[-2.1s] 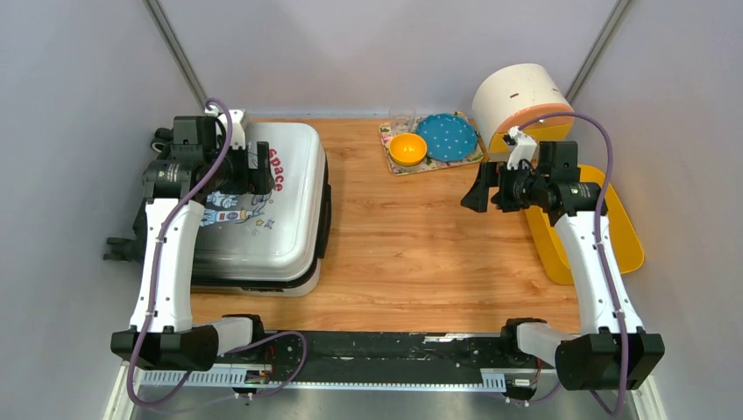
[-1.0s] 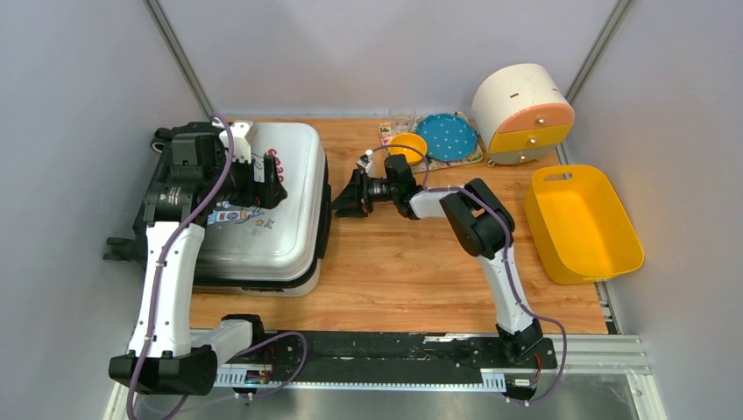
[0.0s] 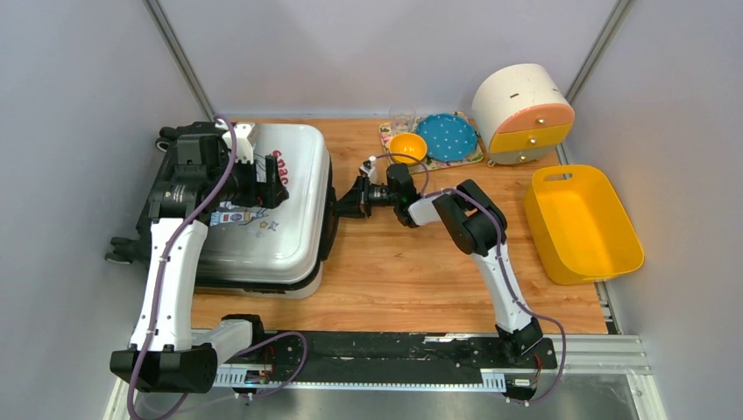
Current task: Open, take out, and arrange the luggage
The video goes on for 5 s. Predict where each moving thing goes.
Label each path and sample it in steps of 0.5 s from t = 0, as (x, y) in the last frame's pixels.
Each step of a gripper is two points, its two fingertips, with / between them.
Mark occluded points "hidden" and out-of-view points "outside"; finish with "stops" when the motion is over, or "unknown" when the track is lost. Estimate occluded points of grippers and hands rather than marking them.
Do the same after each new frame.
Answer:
space-print suitcase: (236, 210) (282, 218) (326, 211) (331, 211) (336, 211) (347, 213) (364, 217) (365, 217) (363, 220) (339, 205) (317, 175)
robot's left gripper: (257, 190)/(287, 193) (259, 191)/(289, 193) (249, 189)/(278, 187) (242, 192)/(267, 186) (251, 212)/(272, 205) (280, 213)/(300, 216) (249, 124)/(272, 124) (270, 138)/(288, 134) (267, 165)/(278, 168) (237, 212)/(252, 213) (249, 232)/(267, 229)
robot's right gripper: (333, 207)/(334, 209) (370, 207)/(371, 209) (403, 196)/(405, 198) (414, 181)/(428, 185) (445, 200)/(460, 198) (466, 253)/(473, 245) (457, 276)/(458, 265) (456, 290)/(458, 278) (466, 271)/(470, 262) (436, 215)/(442, 209) (390, 146)/(403, 138)

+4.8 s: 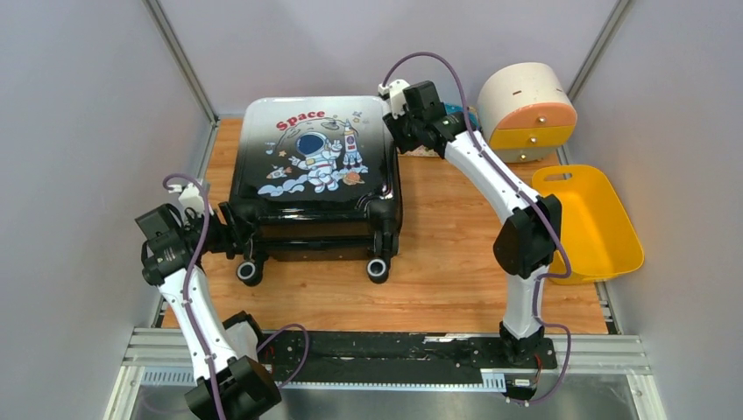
space-print suitcase: (317, 176) (317, 172) (318, 171) (323, 181) (327, 189) (320, 187) (301, 178) (283, 149) (279, 144) stops
robot's left gripper: (240, 229)/(258, 226) (261, 236)/(277, 235) (263, 235)/(281, 231) (239, 192)/(260, 184) (252, 195)/(268, 187) (253, 206)/(267, 199) (232, 206)/(249, 195) (215, 165)/(227, 157) (214, 197)/(228, 192) (238, 228)/(253, 234) (249, 220)/(262, 221)
robot's right gripper: (394, 145)/(403, 139) (377, 177)/(396, 159) (385, 219)/(404, 197) (405, 207)/(411, 202) (432, 197)/(436, 193) (427, 197)/(431, 193) (395, 178)/(400, 174) (370, 147)/(375, 144) (366, 141)/(371, 138) stops

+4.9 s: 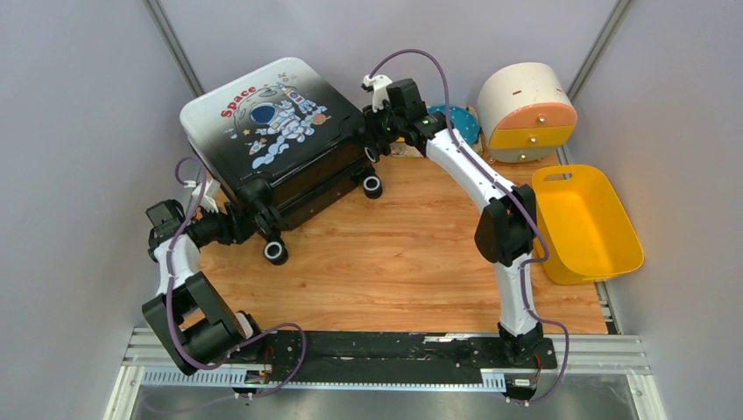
robot's left gripper: (250, 222)/(263, 224) (225, 208)/(238, 212) (230, 211)/(239, 220) (231, 211)/(241, 221) (242, 218)/(243, 219) (261, 238)/(261, 238) (274, 236)/(274, 236) (287, 228)/(287, 228) (292, 223)/(292, 223) (291, 217)/(291, 217) (307, 220)/(307, 220)

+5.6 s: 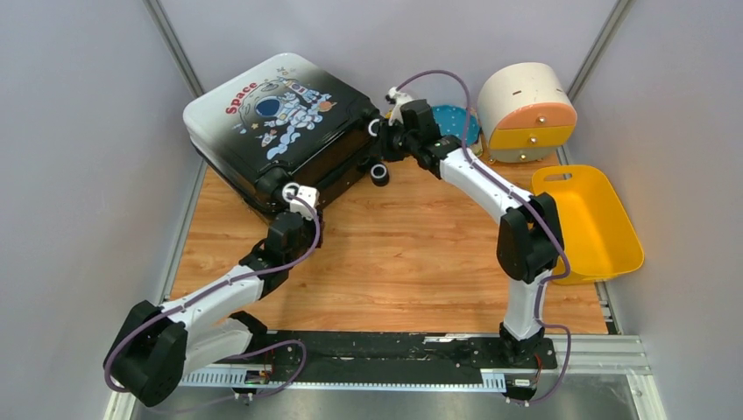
robot's left gripper: (312, 217)/(321, 219) (299, 232)/(319, 246) (279, 205)/(302, 209) (275, 186)/(295, 183) (275, 182)/(295, 179) (282, 184)/(302, 188) (292, 188)/(302, 207) (300, 191)/(308, 210) (302, 186)/(310, 206) (299, 191)/(307, 212) (298, 191)/(307, 211)
robot's right gripper: (369, 154)/(373, 153) (353, 190)/(364, 187) (339, 222)/(349, 212) (309, 233)/(316, 221) (297, 227)/(301, 217) (302, 219)/(302, 219) (309, 220)/(313, 212) (303, 225)/(309, 208) (300, 226)/(304, 213) (302, 220)/(302, 220) (302, 220)/(308, 211)

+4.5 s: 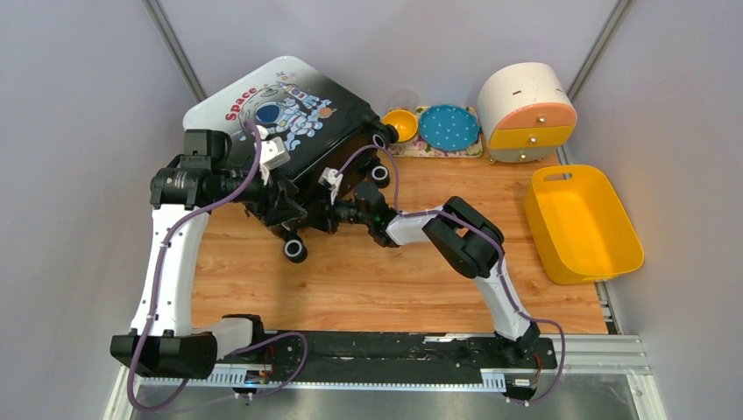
robot's left gripper: (298, 191)/(306, 212) (298, 190)/(307, 210) (299, 191)/(308, 210) (298, 187)/(307, 201) (308, 194)/(307, 220) (315, 200)/(313, 219) (312, 211)/(312, 212) (306, 209)/(306, 209) (298, 210)/(298, 210) (283, 211)/(283, 211) (274, 207)/(274, 207)
robot's right gripper: (303, 219)/(303, 219) (302, 219)/(307, 211) (299, 221)/(300, 219) (307, 215)/(308, 213) (317, 210)/(318, 208) (319, 209)/(321, 207) (328, 203)/(330, 201) (348, 191)/(350, 189) (367, 175)/(369, 173) (384, 161)/(386, 159) (377, 145)/(379, 143)

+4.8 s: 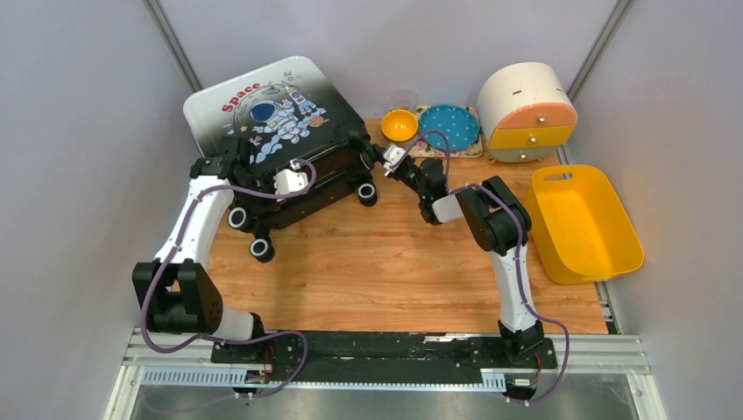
space-print suitcase: (276, 140) (272, 139) (272, 139) (272, 139) (272, 139) (272, 139) (272, 139) (273, 140) (285, 145) (291, 152) (290, 155)
robot's left gripper: (277, 209)/(277, 209) (272, 207)/(272, 207) (272, 207)/(272, 207) (275, 190)/(287, 210) (264, 169)/(287, 180) (255, 187)/(280, 188) (251, 199)/(275, 193) (246, 194)/(267, 185) (245, 191)/(263, 182) (239, 195)/(261, 187) (241, 183)/(263, 179)
robot's right gripper: (382, 150)/(384, 148) (368, 137)/(370, 135) (355, 125)/(356, 124) (369, 143)/(385, 132) (386, 114)/(407, 100) (359, 172)/(379, 153) (361, 171)/(381, 153) (361, 166)/(374, 154) (361, 182)/(375, 172) (356, 225)/(371, 211) (354, 243)/(369, 220)

